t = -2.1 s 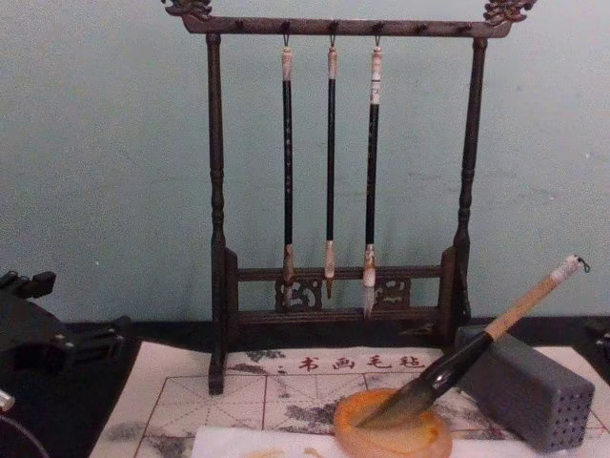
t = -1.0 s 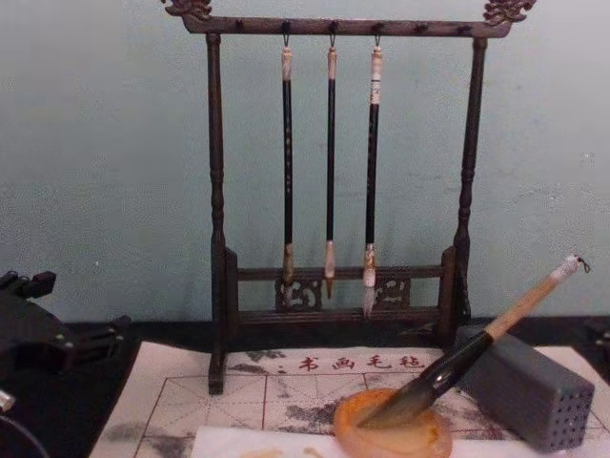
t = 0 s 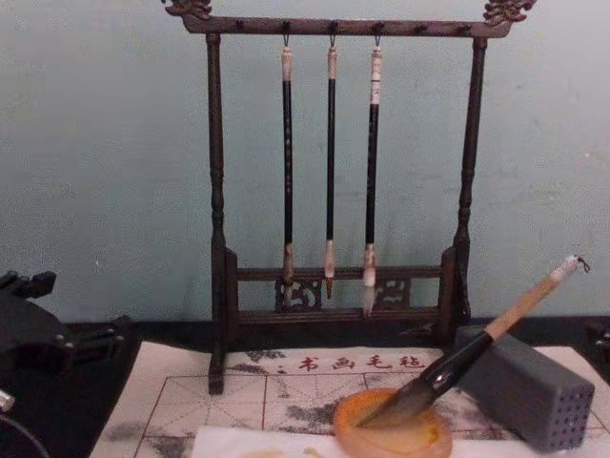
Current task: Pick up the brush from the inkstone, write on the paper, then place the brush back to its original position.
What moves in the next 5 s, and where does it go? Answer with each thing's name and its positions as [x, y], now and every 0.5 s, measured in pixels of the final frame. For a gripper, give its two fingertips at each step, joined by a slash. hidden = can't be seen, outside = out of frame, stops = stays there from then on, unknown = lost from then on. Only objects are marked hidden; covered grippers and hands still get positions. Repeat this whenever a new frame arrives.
robot's right gripper: [592, 325]/outside [593, 324]/outside [570, 322]/outside [543, 292]/[601, 318] [519, 275]/[569, 322] [505, 267]/[552, 317] [493, 267]/[538, 319] stops

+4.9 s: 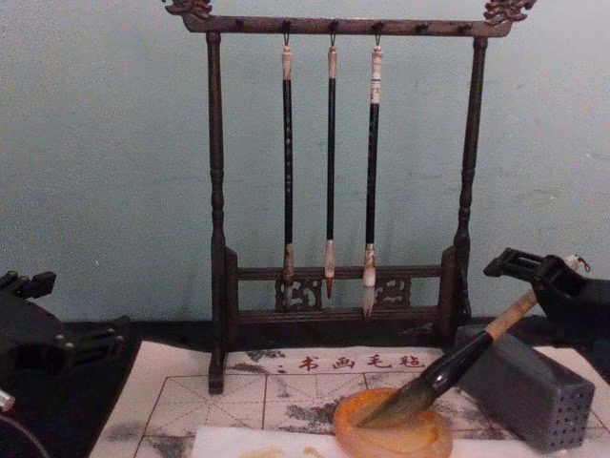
large calligraphy brush with wooden handle: [465, 349] [465, 349] [464, 348] [468, 330] [474, 293] [475, 260] [454, 265] [401, 293] [360, 330] [318, 359] [287, 377]
robot's right gripper: [496, 267]/[536, 322] [503, 279]/[527, 312] [513, 290]/[521, 301] [515, 279]/[523, 290] [517, 225]/[525, 234] [508, 174]/[518, 180] [481, 167]/[490, 171] [415, 189]/[424, 190] [363, 221]/[373, 219] [324, 244]/[335, 240] [287, 263]/[299, 257]

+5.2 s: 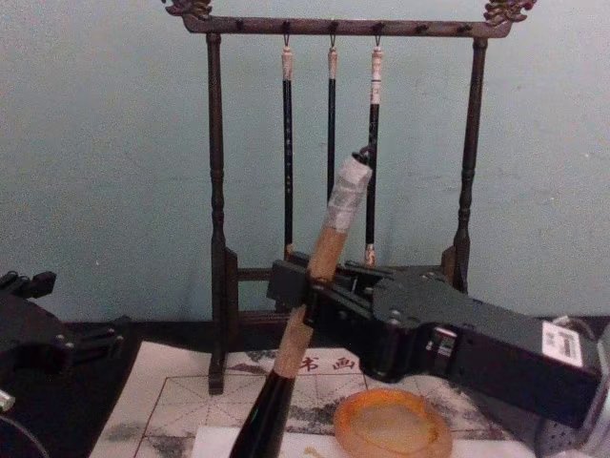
large calligraphy brush with wooden handle: [278, 384] [273, 386] [277, 387] [268, 399] [259, 411] [258, 420] [269, 424] [283, 425] [306, 413] [330, 402] [362, 333]
robot's right gripper: [280, 269]/[293, 262] [271, 274]/[284, 266] [276, 276]/[289, 268] [270, 291]/[283, 281] [254, 302]/[268, 291] [247, 314]/[261, 302] [255, 320]/[269, 308] [275, 329]/[288, 315] [300, 329]/[313, 315] [329, 317]/[341, 304] [364, 230]/[376, 222]

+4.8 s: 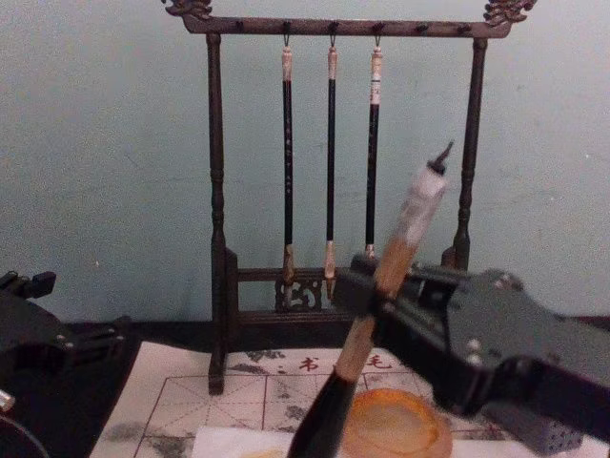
large calligraphy brush with wooden handle: [342, 382] [391, 260] [444, 214] [469, 251] [478, 281] [488, 301] [482, 313] [476, 326] [470, 337] [469, 342] [471, 343]
robot's right gripper: [344, 278]/[356, 266] [405, 162]/[416, 161] [471, 128]/[482, 133] [501, 175]/[511, 182] [515, 210]/[525, 219] [528, 233]/[538, 242] [523, 251]/[532, 261] [518, 265]/[527, 275] [516, 278]/[526, 288] [517, 283]/[526, 293] [512, 277]/[529, 297]

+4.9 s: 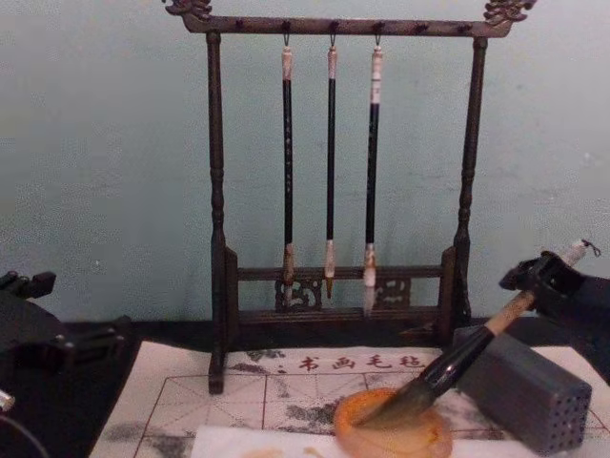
robot's right gripper: [515, 280]/[527, 294] [502, 267]/[537, 306] [496, 259]/[544, 314] [507, 265]/[556, 320] [541, 274]/[597, 324] [501, 310]/[568, 319] [476, 371]/[544, 345] [476, 379]/[545, 350] stops

